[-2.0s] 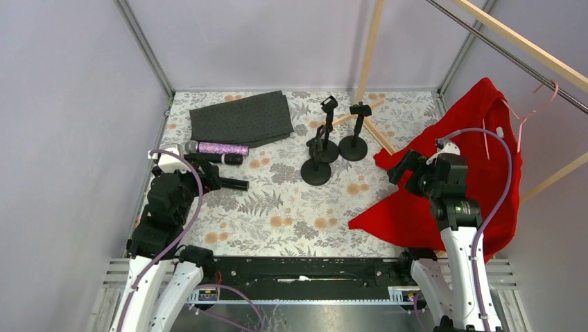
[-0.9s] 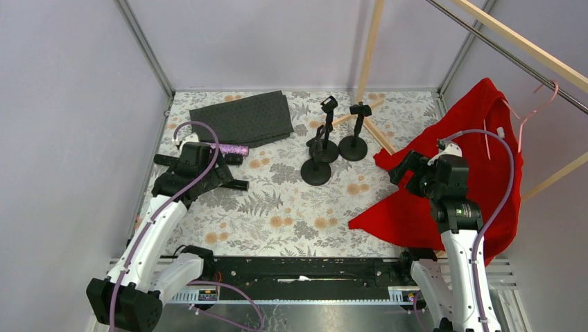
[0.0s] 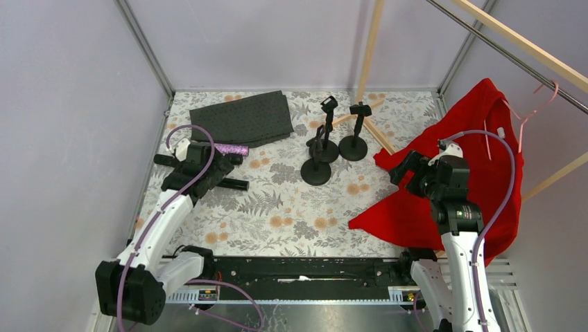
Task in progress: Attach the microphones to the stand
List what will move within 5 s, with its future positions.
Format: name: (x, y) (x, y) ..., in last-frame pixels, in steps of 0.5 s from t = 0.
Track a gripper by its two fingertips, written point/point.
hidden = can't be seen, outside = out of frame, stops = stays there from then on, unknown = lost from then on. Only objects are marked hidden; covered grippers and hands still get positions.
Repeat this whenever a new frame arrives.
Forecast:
black microphone with silver head: (219, 182) (219, 182) (219, 182) (219, 182) (219, 182) (219, 182) (219, 182) (218, 172) (227, 162) (251, 159) (275, 156)
robot's left gripper: (208, 185)/(228, 166) (208, 179)/(230, 163) (195, 180)/(216, 162) (206, 188)/(223, 168) (213, 193)/(228, 175) (215, 193)/(228, 178) (218, 188)/(226, 179) (218, 177)/(224, 169) (215, 163)/(223, 156) (245, 150)/(253, 148) (277, 161)/(284, 165)
robot's right gripper: (391, 171)/(415, 181) (389, 169)/(413, 181) (373, 169)/(392, 178) (377, 173)/(398, 181) (380, 173)/(402, 182) (381, 173)/(403, 182) (382, 173)/(404, 182) (382, 173)/(404, 182) (383, 173)/(405, 182) (384, 160)/(405, 171) (372, 154)/(386, 159)

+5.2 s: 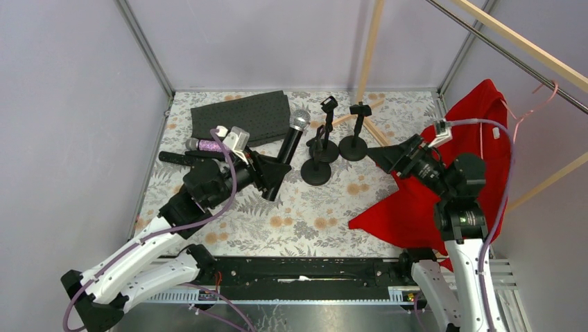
black microphone with silver head: (287, 154) (283, 158) (280, 162) (283, 164) (299, 165) (348, 166) (387, 177) (396, 185) (402, 190) (400, 191) (395, 191)
black round-base microphone stand: (317, 159) (317, 159) (317, 159) (317, 159) (317, 159) (317, 159) (317, 159) (317, 159) (317, 159) (317, 159) (313, 174)
robot's left gripper: (283, 160)/(290, 164) (270, 158)/(278, 162) (277, 168)/(284, 172) (281, 170)/(287, 176) (282, 172)/(290, 180) (275, 161)/(296, 170) (278, 149)/(302, 157) (298, 125)/(320, 135) (311, 127)/(331, 137) (315, 133)/(323, 137) (321, 139)/(324, 142)
robot's right gripper: (366, 149)/(377, 152) (288, 171)/(302, 162) (276, 148)/(292, 143) (272, 150)/(285, 146) (279, 151)/(286, 148) (349, 146)/(358, 144) (385, 162)/(396, 162) (398, 171)/(409, 172) (397, 173)/(408, 175) (393, 174)/(404, 175) (388, 175)/(400, 175)

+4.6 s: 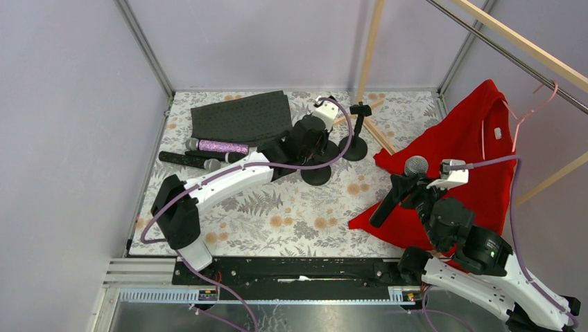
black microphone with silver head: (399, 191) (394, 191) (387, 192) (380, 192) (370, 192) (354, 187) (340, 179) (328, 175) (326, 174) (324, 175) (319, 173)
black round-base microphone stand: (317, 159) (312, 179) (307, 192) (304, 198) stops
robot's left gripper: (318, 133)/(322, 135) (318, 149)/(321, 152) (308, 175)/(310, 178) (302, 173)/(313, 195) (296, 178)/(308, 203) (293, 174)/(308, 198) (289, 173)/(304, 193) (287, 174)/(303, 194) (292, 174)/(305, 191) (294, 176)/(304, 189) (297, 175)/(306, 188)
robot's right gripper: (393, 174)/(404, 175) (385, 176)/(397, 175) (373, 179)/(384, 176) (372, 178)/(383, 175) (360, 181)/(370, 176) (337, 181)/(345, 171) (326, 178)/(334, 166) (314, 172)/(319, 160) (311, 166)/(317, 153) (308, 169)/(313, 155) (302, 168)/(306, 155)

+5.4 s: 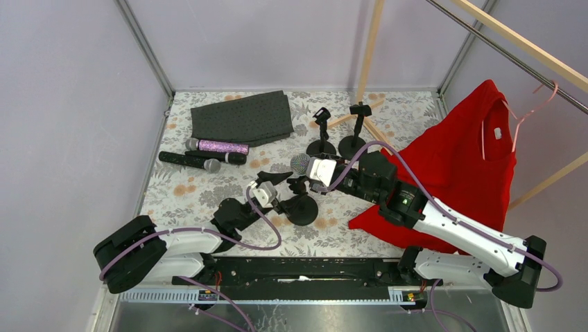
black microphone with silver head: (315, 172) (313, 169) (307, 171) (303, 174) (302, 176) (303, 176) (303, 175) stops
robot's left gripper: (294, 173)/(308, 192) (295, 176)/(306, 189) (297, 179)/(302, 186) (297, 180)/(302, 186) (296, 180)/(301, 187) (296, 181)/(301, 187) (291, 174)/(305, 191) (289, 173)/(306, 197) (286, 175)/(303, 199) (284, 184)/(299, 205) (275, 195)/(290, 210)
robot's right gripper: (301, 168)/(305, 155) (299, 165)/(303, 152) (292, 171)/(295, 157) (288, 176)/(291, 164) (288, 178)/(290, 165) (288, 178)/(291, 165) (288, 177)/(291, 164) (287, 178)/(291, 164) (290, 182)/(299, 154) (323, 185)/(338, 158) (339, 195)/(356, 177)

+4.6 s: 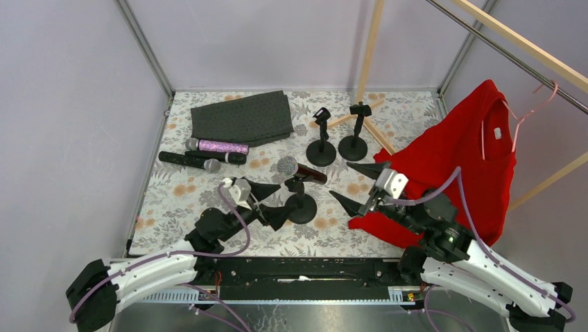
black microphone with silver head: (301, 171) (301, 171) (301, 171) (301, 171) (301, 171) (305, 170) (316, 168) (328, 165) (350, 155) (372, 145) (391, 136)
black round-base microphone stand: (300, 199) (300, 199) (300, 199) (300, 199) (300, 199) (304, 198) (314, 195) (325, 191) (343, 183) (360, 174) (376, 166)
robot's left gripper: (281, 186)/(296, 205) (271, 193)/(287, 206) (243, 169)/(266, 174) (235, 179)/(263, 183) (224, 181)/(254, 185) stops
robot's right gripper: (329, 189)/(345, 163) (336, 200)/(352, 182) (320, 213)/(331, 199) (306, 213)/(316, 200) (292, 204)/(303, 193) (287, 193)/(296, 184) (293, 188)/(299, 183) (325, 177)/(331, 173) (371, 160)/(378, 159) (381, 162)/(389, 163) (378, 152)/(385, 152)

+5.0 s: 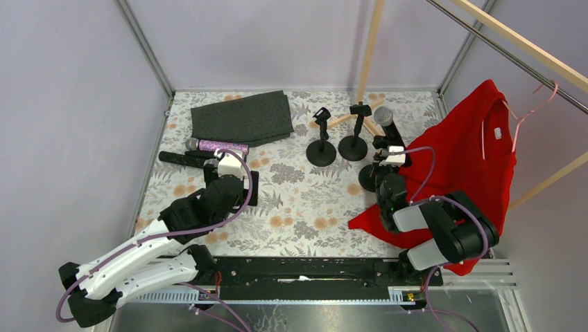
black round-base microphone stand: (376, 166) (374, 154) stops
black round-base microphone stand: (322, 140) (322, 140) (322, 140) (322, 140) (322, 140) (322, 140) (322, 140) (321, 141) (320, 141) (319, 146) (312, 170)
robot's right gripper: (378, 152)/(385, 152) (376, 140)/(383, 141) (371, 145)/(389, 144) (378, 151)/(399, 152) (365, 174)/(381, 172) (343, 183)/(358, 177) (315, 153)/(333, 146) (314, 132)/(332, 126) (313, 123)/(325, 119) (312, 125)/(319, 122) (299, 162)/(305, 157)

